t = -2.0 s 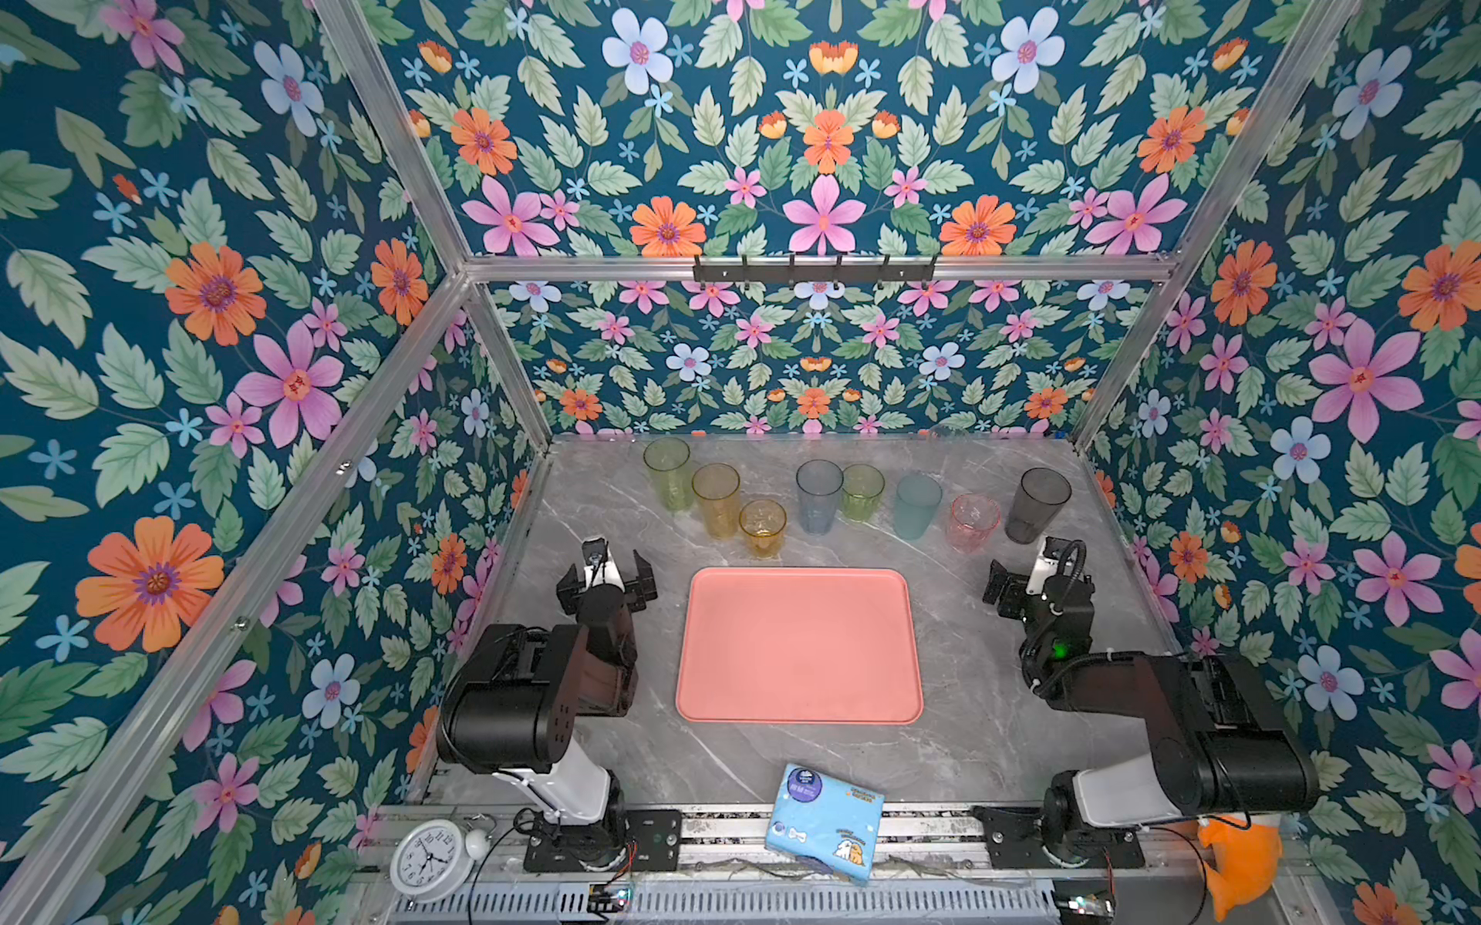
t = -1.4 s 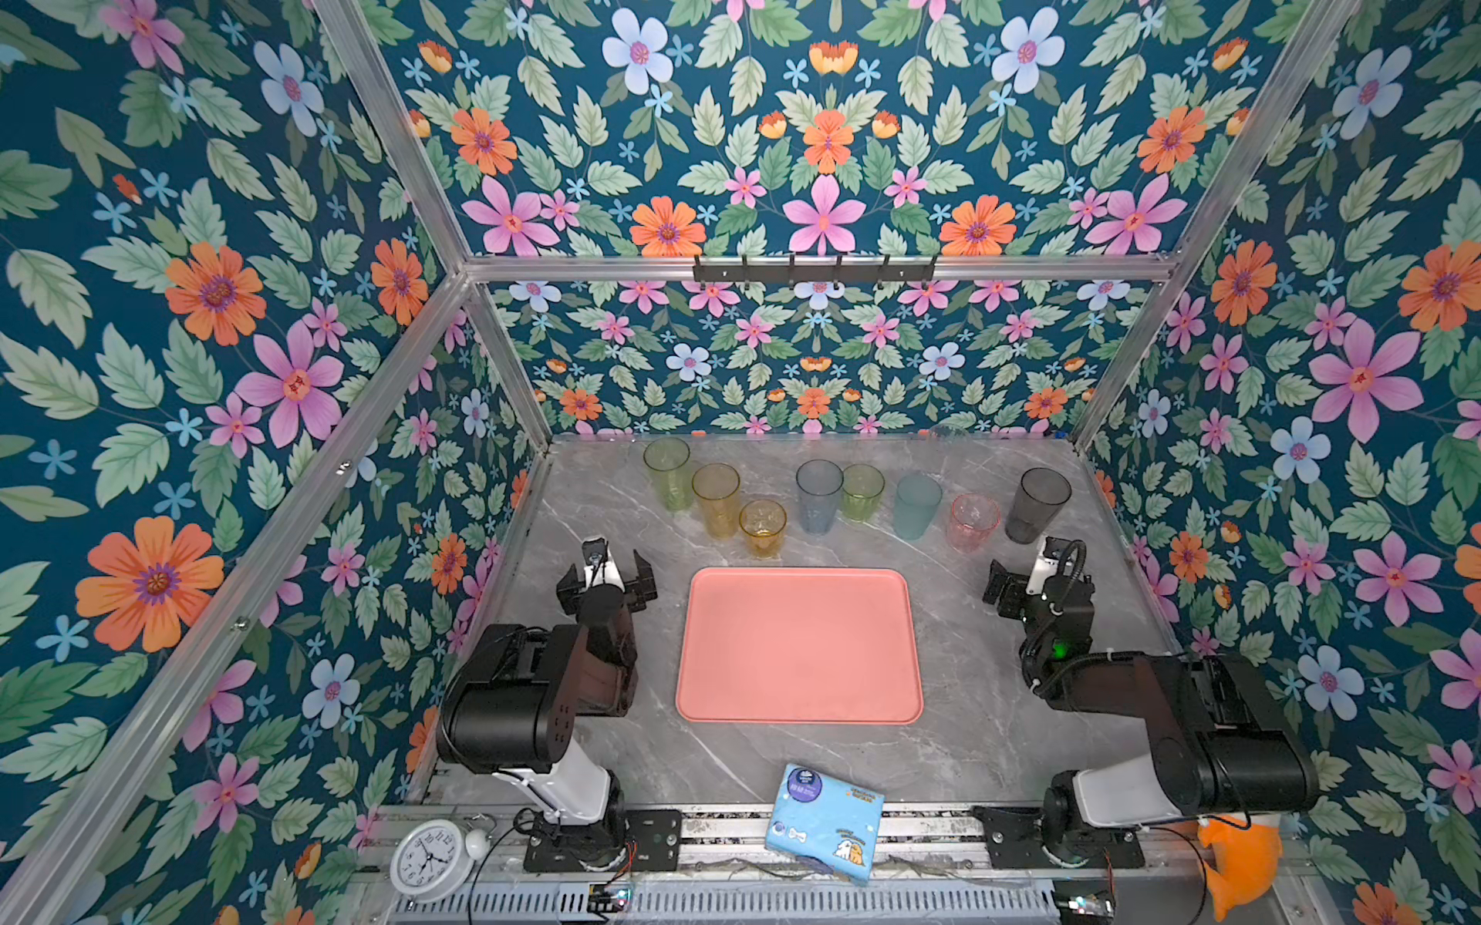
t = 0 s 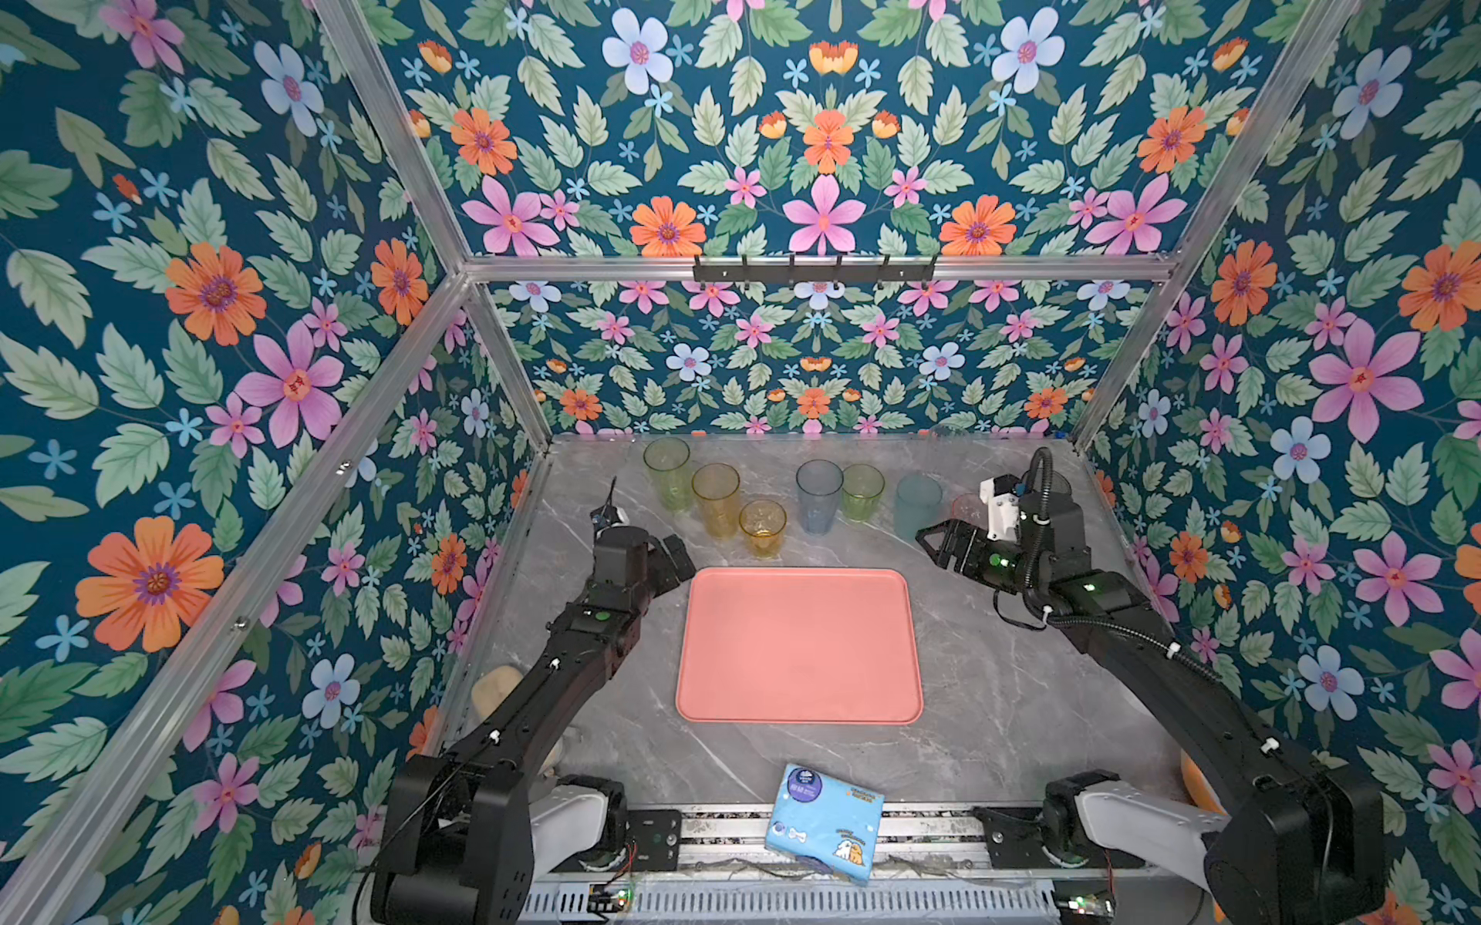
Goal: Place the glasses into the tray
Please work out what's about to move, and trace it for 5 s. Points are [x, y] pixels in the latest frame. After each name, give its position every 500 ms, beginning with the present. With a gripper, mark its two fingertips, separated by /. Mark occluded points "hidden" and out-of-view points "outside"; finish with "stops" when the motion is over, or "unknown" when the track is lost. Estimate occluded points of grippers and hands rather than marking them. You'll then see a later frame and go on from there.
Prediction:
pink tray: [801, 645] [801, 645] [801, 645] [802, 641] [812, 641] [826, 647] [834, 656] stops
left gripper: [676, 539]/[692, 573] [686, 575]/[698, 605] [697, 612]/[704, 637] [704, 624]/[709, 648] [712, 628]/[715, 653] [721, 638]/[724, 663] [730, 643]/[732, 669] [726, 623]/[730, 646] [691, 560]/[700, 567] [655, 496]/[670, 488] [631, 462]/[653, 450]
right gripper: [919, 541]/[947, 523] [880, 543]/[907, 525] [842, 545]/[867, 526] [828, 546]/[853, 527] [831, 548]/[856, 528] [835, 551]/[859, 530] [836, 553]/[859, 532] [839, 555]/[862, 536] [833, 564]/[857, 547] [827, 574]/[853, 558] [824, 575]/[849, 560]

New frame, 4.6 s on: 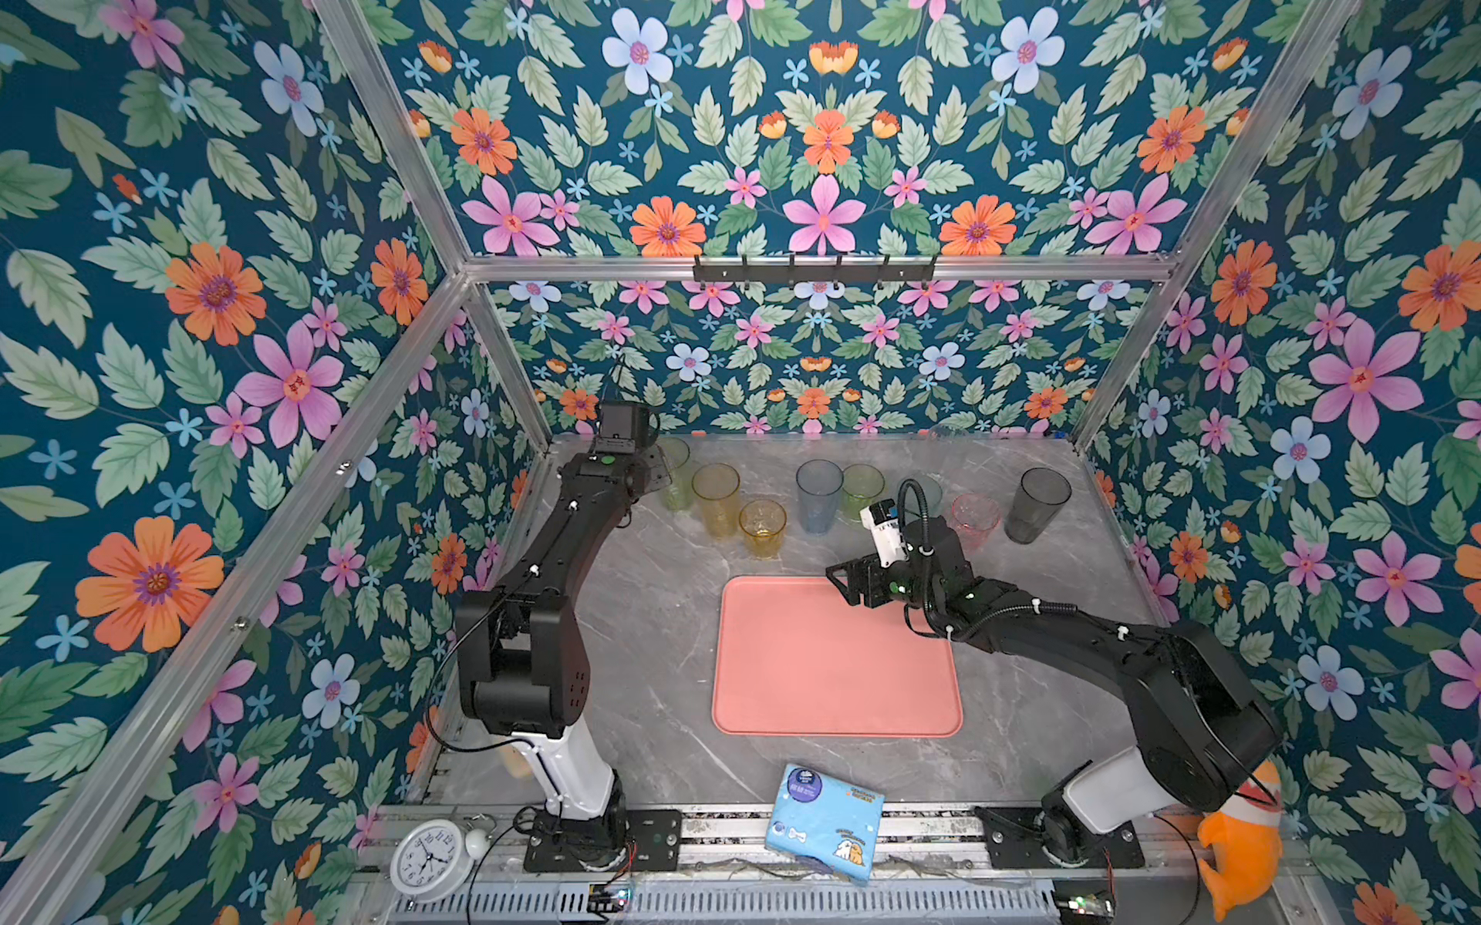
tall green glass: [669, 474] [669, 474] [669, 474] [669, 474] [669, 474] [667, 473] [657, 482] [649, 507] [656, 548] [675, 578] [704, 585]
left gripper: [648, 483]/[664, 472] [632, 458]/[654, 447] [641, 462]/[664, 450] [647, 471]/[666, 461] [649, 472]/[664, 464] [649, 469]/[663, 462] [639, 478]/[653, 471] [630, 505]/[644, 499] [635, 550]/[649, 545] [653, 581]/[667, 576] [683, 583]/[697, 578]

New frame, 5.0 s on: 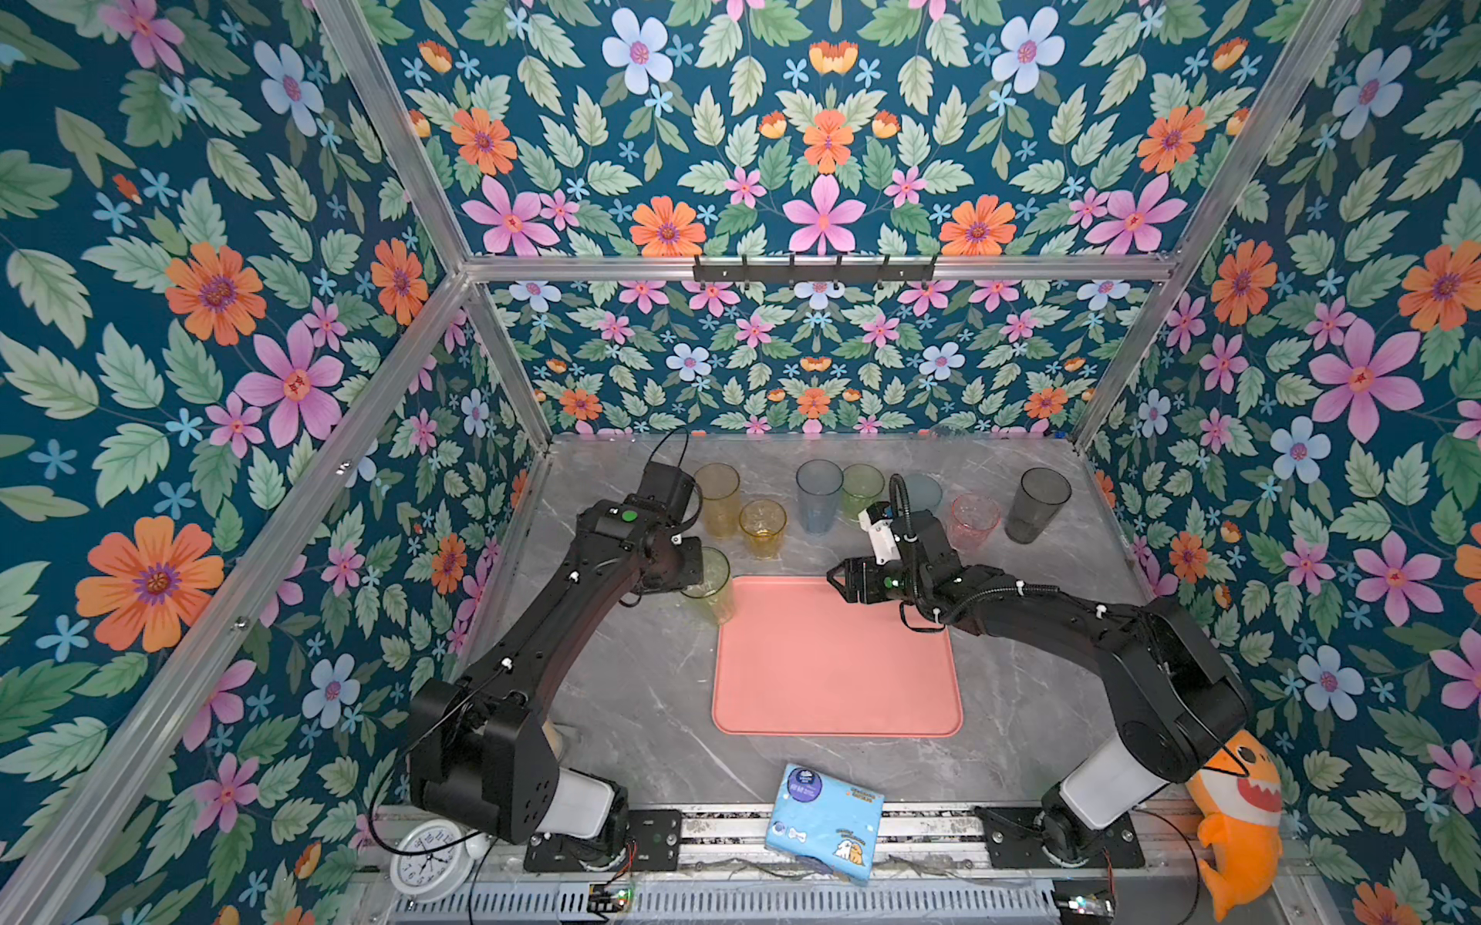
tall green glass: [706, 585] [730, 580] [746, 577] stops
left gripper: [685, 583]/[699, 578] [710, 574]/[724, 571] [730, 571]/[744, 569] [735, 572]/[751, 570] [733, 572]/[752, 570] [726, 545]/[752, 545] [717, 510]/[745, 510] [699, 488]/[726, 486] stops

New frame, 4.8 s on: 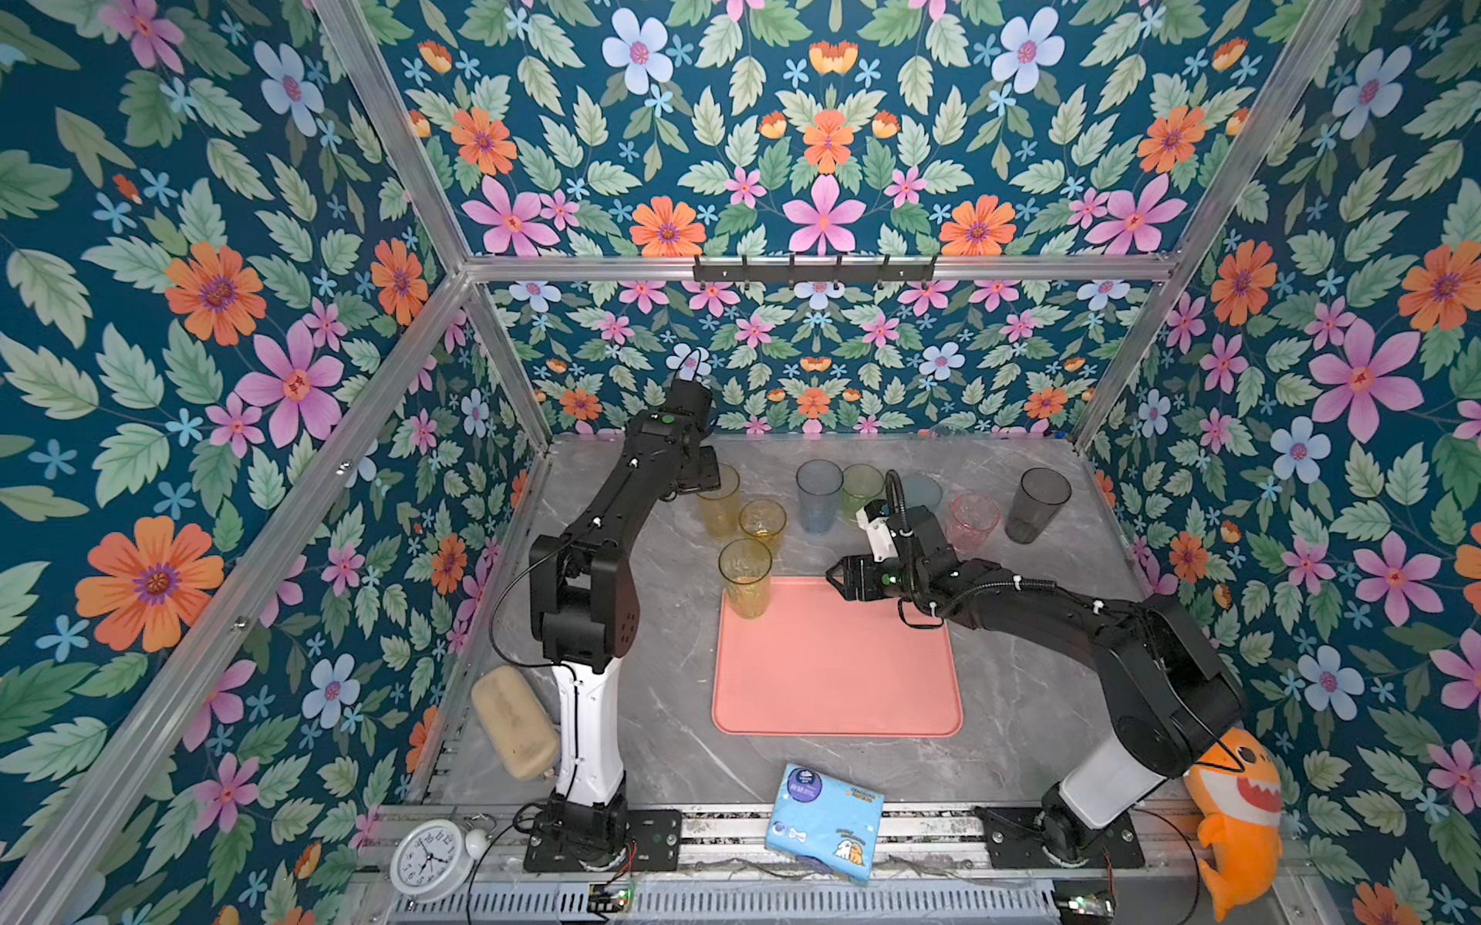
tall amber glass: [717, 499] [717, 499] [720, 502] [718, 503] [715, 503] [704, 507] [691, 515] [682, 552] [683, 602] [707, 623] [730, 627]
left gripper: [697, 490]/[717, 486] [701, 495]/[717, 490] [703, 495]/[717, 490] [703, 497]/[717, 492] [699, 496]/[713, 491] [687, 501]/[701, 496] [672, 512]/[686, 507] [662, 548]/[676, 544] [662, 597]/[676, 592] [686, 619]/[700, 615] [710, 627]/[724, 622]

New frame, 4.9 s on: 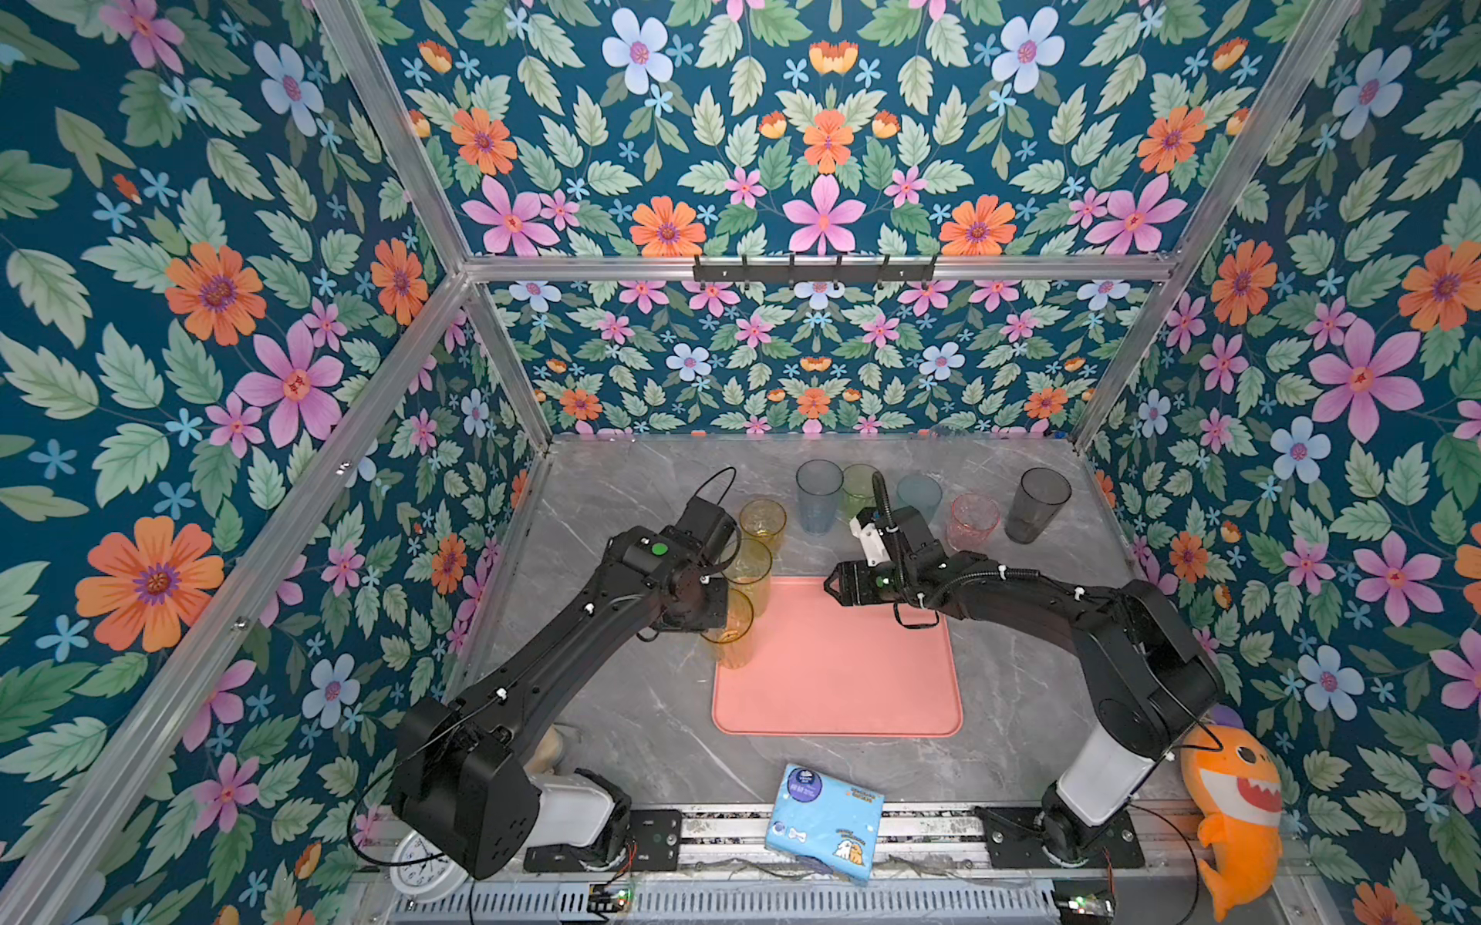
left gripper: [708, 627]/[722, 622] [717, 627]/[731, 623] [727, 627]/[740, 624] [732, 627]/[747, 624] [729, 627]/[752, 624] [720, 599]/[747, 601] [731, 532]/[759, 534] [736, 496]/[764, 491] [758, 484]/[784, 479] [775, 476]/[801, 472] [787, 485]/[807, 481]

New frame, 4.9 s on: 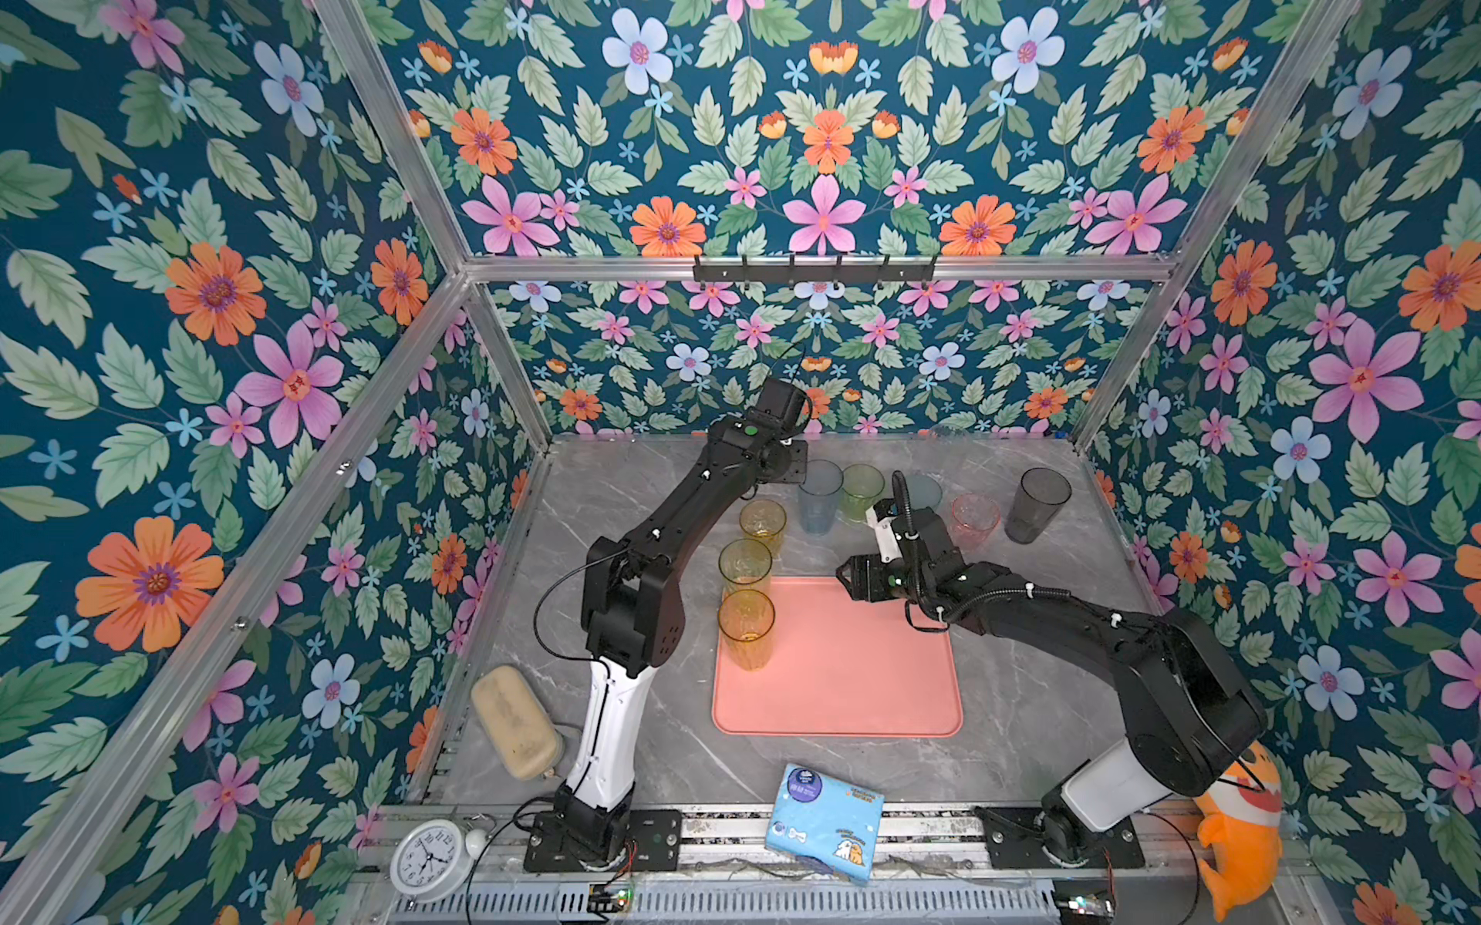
tall blue glass: [819, 495] [819, 495] [818, 496] [816, 492] [812, 481] [800, 471] [778, 465] [785, 499] [802, 558] [800, 628] [769, 682]
left gripper: [784, 483]/[805, 479] [798, 490]/[815, 488] [800, 492]/[815, 490] [799, 490]/[813, 488] [794, 481]/[808, 479] [782, 471]/[796, 469] [757, 465]/[771, 465] [759, 498]/[772, 499] [773, 552]/[787, 556] [772, 618]/[786, 622] [749, 675]/[762, 678]

